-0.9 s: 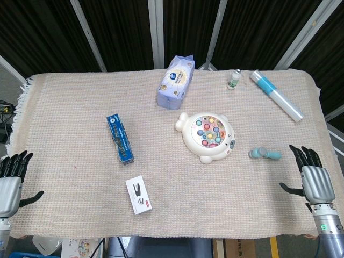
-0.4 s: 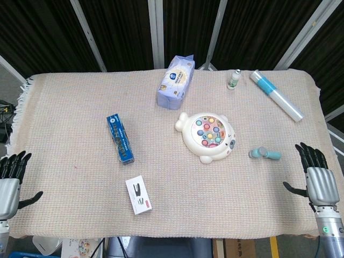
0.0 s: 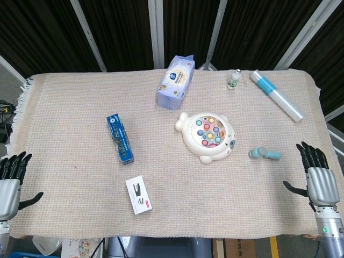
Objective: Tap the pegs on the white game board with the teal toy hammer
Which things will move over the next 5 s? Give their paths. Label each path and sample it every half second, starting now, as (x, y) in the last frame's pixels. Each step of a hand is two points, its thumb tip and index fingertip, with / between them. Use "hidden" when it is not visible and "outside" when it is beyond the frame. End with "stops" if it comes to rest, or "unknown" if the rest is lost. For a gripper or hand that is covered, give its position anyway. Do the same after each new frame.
teal toy hammer: (264, 154) (264, 154) (264, 154) (264, 154) (264, 154) (264, 153) (263, 152) (260, 146) (235, 138) (224, 136) (225, 136)
left robot hand: (43, 193)/(31, 154) (46, 191)/(36, 152) (47, 191)/(37, 152) (48, 190)/(38, 152) (47, 191)/(37, 152) (47, 191)/(37, 152) (47, 191)/(38, 152) (49, 190)/(41, 152) (52, 189)/(46, 150) (51, 190)/(44, 151) (51, 190)/(43, 152)
right robot hand: (284, 181)/(297, 144) (272, 173)/(277, 137) (262, 162)/(262, 138) (263, 158)/(262, 144) (263, 156)/(263, 147) (263, 156)/(263, 146) (262, 155)/(264, 145) (259, 149)/(261, 139) (236, 140)/(234, 130) (225, 139)/(221, 128) (226, 140)/(223, 129)

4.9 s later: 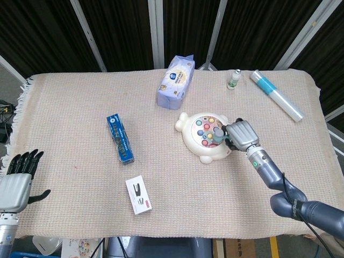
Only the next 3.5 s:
teal toy hammer: (225, 137) (225, 136) (225, 136) (235, 137) (249, 142) (259, 148) (262, 151) (262, 152)
right robot hand: (226, 140)/(223, 130) (226, 139)/(223, 128) (227, 139)/(223, 128) (236, 140)/(233, 130) (250, 146)/(248, 135) (259, 152)/(258, 142) (262, 155)/(260, 145) (263, 157)/(260, 137)

